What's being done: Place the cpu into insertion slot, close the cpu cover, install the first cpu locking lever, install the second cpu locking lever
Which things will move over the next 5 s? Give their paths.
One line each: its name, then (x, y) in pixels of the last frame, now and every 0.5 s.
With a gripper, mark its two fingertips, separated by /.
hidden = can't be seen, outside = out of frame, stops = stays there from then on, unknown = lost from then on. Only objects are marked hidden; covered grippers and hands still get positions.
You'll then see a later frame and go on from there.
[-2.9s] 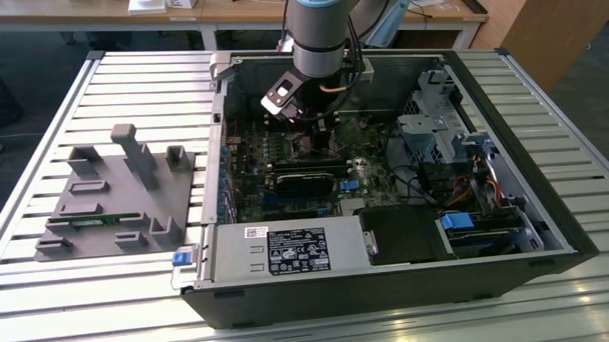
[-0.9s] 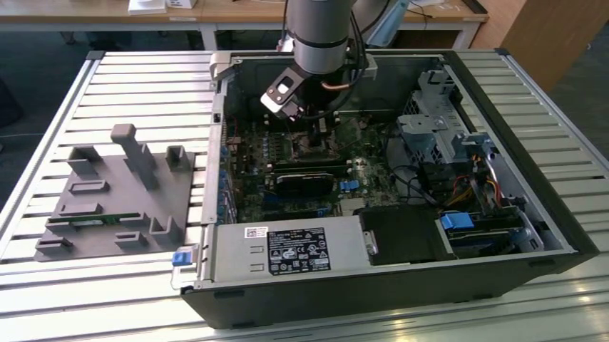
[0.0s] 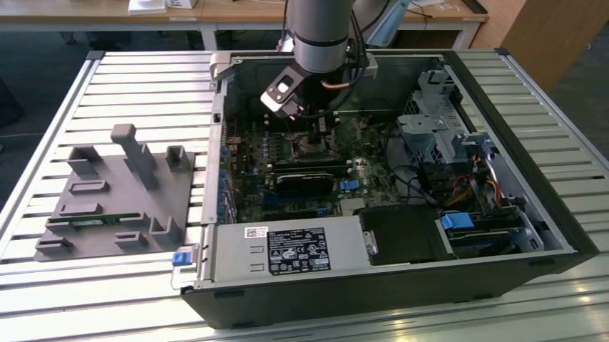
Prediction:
gripper: (314, 148)/(314, 148) (314, 148)/(314, 147) (314, 147)/(314, 147) (314, 146)/(314, 146) (315, 143)/(315, 143) (315, 140)/(315, 140) (315, 141)/(315, 141) (315, 142)/(315, 142) (319, 142)/(319, 142) (319, 141)/(319, 141) (320, 137)/(320, 137)

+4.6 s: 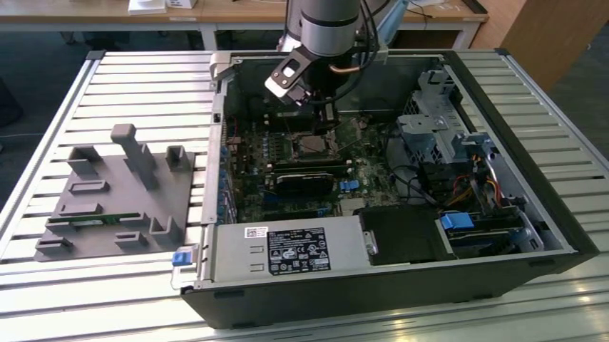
gripper: (319, 140)/(319, 140) (320, 136)/(320, 136) (321, 134)/(321, 133) (325, 133)/(325, 133) (328, 133)/(327, 132) (332, 131)/(332, 131) (346, 129)/(346, 129) (348, 129)/(348, 129) (351, 129)/(351, 128) (355, 129)/(354, 128) (357, 129)/(357, 129)

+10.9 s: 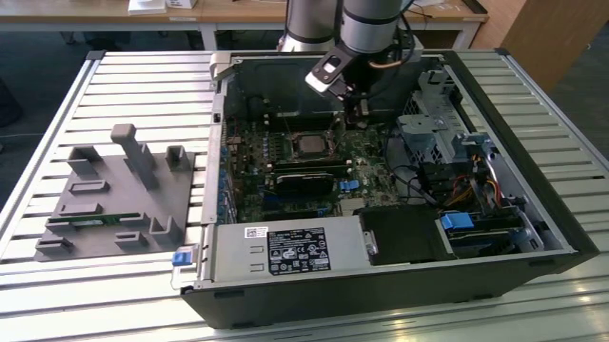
metal CPU socket cover: (336, 130) (335, 130) (334, 130) (333, 130) (331, 129) (329, 130) (327, 130) (325, 131) (322, 132) (320, 134) (318, 135)
gripper: (347, 135)/(347, 134) (346, 135)/(346, 135) (344, 135)/(344, 135) (342, 136)/(342, 136) (340, 136)/(340, 136) (338, 137)/(338, 136) (335, 137)/(335, 137) (332, 139)/(331, 139) (327, 141)/(327, 141) (322, 142)/(322, 142) (318, 144)/(318, 144)

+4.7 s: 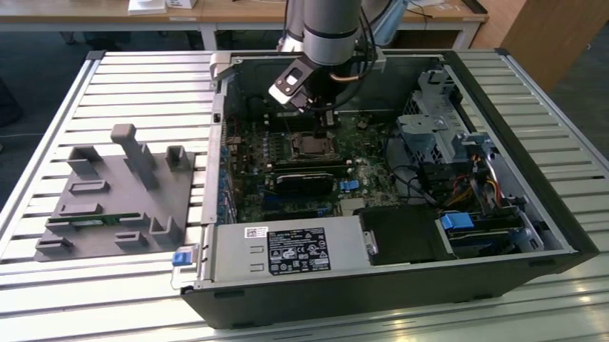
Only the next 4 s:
gripper: (320, 143)/(320, 143) (317, 144)/(317, 144) (316, 145)/(316, 145) (312, 146)/(312, 146) (307, 147)/(307, 146) stops

